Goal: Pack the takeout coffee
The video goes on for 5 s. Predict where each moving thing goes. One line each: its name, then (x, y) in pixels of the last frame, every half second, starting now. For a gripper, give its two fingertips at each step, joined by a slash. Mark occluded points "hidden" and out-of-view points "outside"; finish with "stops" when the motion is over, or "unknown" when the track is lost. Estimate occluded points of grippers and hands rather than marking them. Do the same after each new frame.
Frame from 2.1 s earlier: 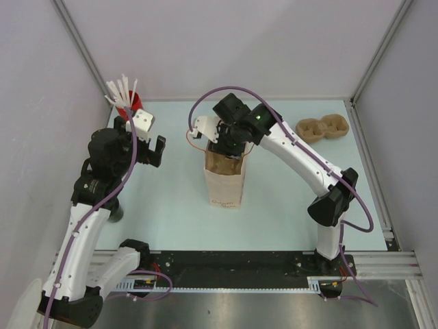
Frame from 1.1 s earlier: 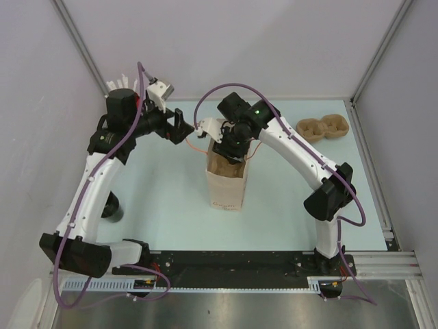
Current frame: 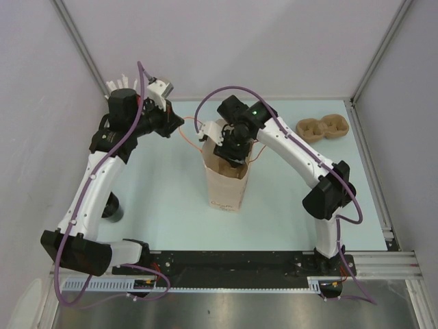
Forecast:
brown pulp cup carrier: (227, 162) (227, 164) (227, 165) (227, 168) (227, 170) hidden (225, 173) stops
robot's left gripper: (183, 120)/(183, 120) (179, 119)/(179, 119) (174, 117)/(174, 117) (175, 117)/(175, 117) (176, 117)/(176, 117) (176, 116)/(176, 116) (176, 116)/(176, 116) (176, 116)/(179, 117) (169, 111)/(188, 122) (177, 114)/(195, 128) (182, 118)/(193, 127)
robot's right gripper: (234, 166)/(236, 157) (233, 169)/(235, 161) (233, 168)/(234, 160) (234, 169)/(235, 161) (235, 174)/(237, 165) (236, 176)/(238, 167) (232, 176)/(236, 157) (230, 155)/(235, 130) (253, 143)/(263, 111) (255, 146)/(264, 117) (250, 134)/(255, 118)

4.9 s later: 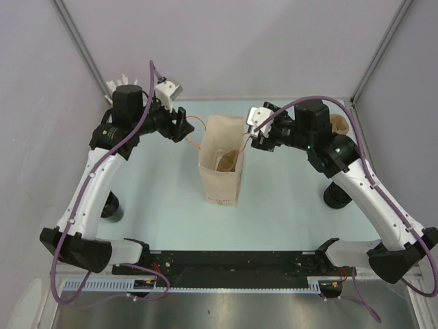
paper bag with orange handles: (222, 160) (219, 160) (222, 151) (226, 159) (224, 148) (237, 170) (236, 179) (236, 181) (234, 172) (244, 178) (243, 175)
brown pulp cup carrier: (225, 173) (225, 173) (224, 169) hidden (223, 158) (233, 171) hidden hidden (232, 180) hidden hidden
robot's left gripper: (180, 117)/(194, 128) (190, 119)/(191, 120) (197, 98)/(197, 98) (207, 116)/(207, 116) (209, 91)/(209, 91) (225, 138)/(225, 138) (229, 150)/(229, 151) (232, 167)/(232, 167) (223, 131)/(223, 131) (216, 121)/(216, 121) (212, 116)/(212, 116)
robot's right gripper: (251, 135)/(258, 115) (248, 129)/(249, 129) (250, 127)/(250, 127) (251, 142)/(251, 142) (255, 151)/(255, 151) (259, 208)/(259, 208) (270, 227)/(270, 227) (270, 227)/(270, 227) (263, 172)/(263, 172) (262, 141)/(262, 141) (270, 131)/(270, 131)

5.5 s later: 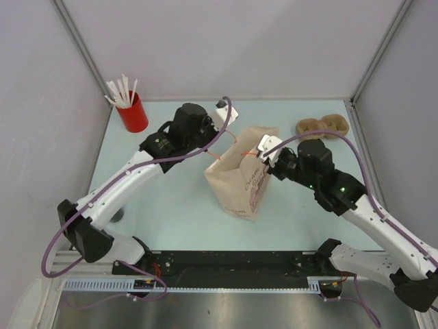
paper bag with orange handles: (242, 172) (233, 163) (228, 161) (234, 172) (236, 180) (234, 169) (228, 151) (220, 143) (228, 127) (243, 124) (245, 130)
brown pulp cup carrier: hidden (231, 174) (222, 161) hidden hidden (222, 159) (219, 155) (213, 152) (223, 138) hidden hidden
robot's left gripper: (213, 130)/(213, 130) (214, 108)/(214, 108) (217, 110)/(217, 110) (231, 148)/(231, 148) (233, 166)/(233, 166) (231, 151)/(231, 151) (227, 123)/(227, 124) (211, 103)/(211, 103) (220, 80)/(220, 80) (228, 72)/(229, 74) (223, 67)/(229, 74)
robot's right gripper: (261, 156)/(261, 156) (265, 145)/(265, 145) (264, 201)/(264, 201) (268, 223)/(268, 223) (271, 226)/(271, 226) (271, 213)/(271, 213) (262, 176)/(262, 176) (253, 149)/(253, 149) (256, 126)/(256, 126) (271, 114)/(271, 114) (274, 114)/(274, 114)

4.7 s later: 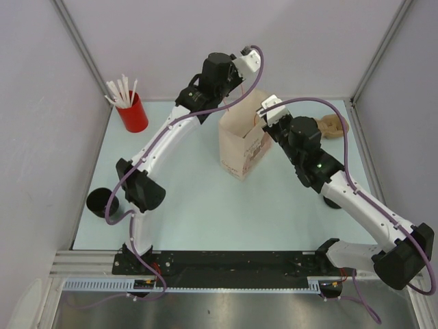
paper bag with orange handles: (246, 133) (244, 127) (244, 127) (244, 127) (244, 127) (243, 126) (241, 122) (236, 114) (234, 107) stops
robot's left gripper: (225, 70)/(231, 76) (220, 65)/(231, 75) (201, 54)/(225, 74) (197, 122)/(213, 147) (239, 164)/(240, 191) (246, 170)/(245, 193) (233, 159)/(235, 180) (224, 143)/(228, 164) (222, 134)/(227, 153) (212, 145)/(217, 165) (194, 140)/(205, 164)
robot's right gripper: (273, 113)/(273, 113) (273, 115)/(275, 113) (268, 124)/(292, 106) (303, 143)/(329, 125) (311, 159)/(337, 146) (323, 152)/(353, 145) stops

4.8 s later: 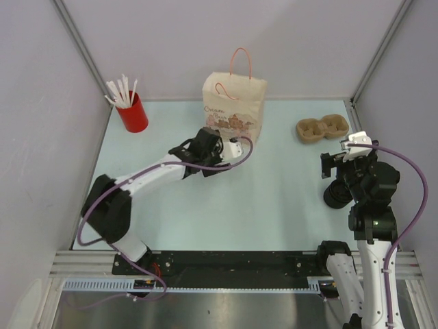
robot's left gripper: (205, 143)/(212, 165) (162, 138)/(181, 158) (110, 163)/(136, 171) (102, 171)/(130, 176) (101, 176)/(126, 178) (104, 187)/(120, 187) (108, 193)/(118, 193) (110, 193)/(116, 193) (110, 193)/(115, 193) (111, 194)/(115, 194) (112, 198)/(115, 198)
robot's right gripper: (323, 153)/(352, 145) (318, 154)/(347, 145) (311, 156)/(339, 145) (312, 156)/(340, 145) (310, 158)/(336, 146) stops

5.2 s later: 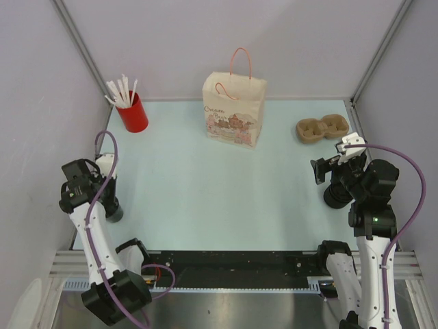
black coffee cup: (104, 204) (104, 204) (104, 203) (102, 200) (100, 195) (97, 190) (95, 183) (95, 175) (122, 164) (162, 161) (189, 167)
robot's left gripper: (112, 198)/(114, 198) (113, 199)/(113, 199) (111, 198)/(111, 198) (109, 197)/(109, 197) (103, 189)/(103, 189) (100, 186)/(100, 186) (95, 180)/(95, 180) (97, 171)/(97, 171) (122, 161)/(122, 161) (165, 157)/(165, 157) (200, 168)/(200, 168)

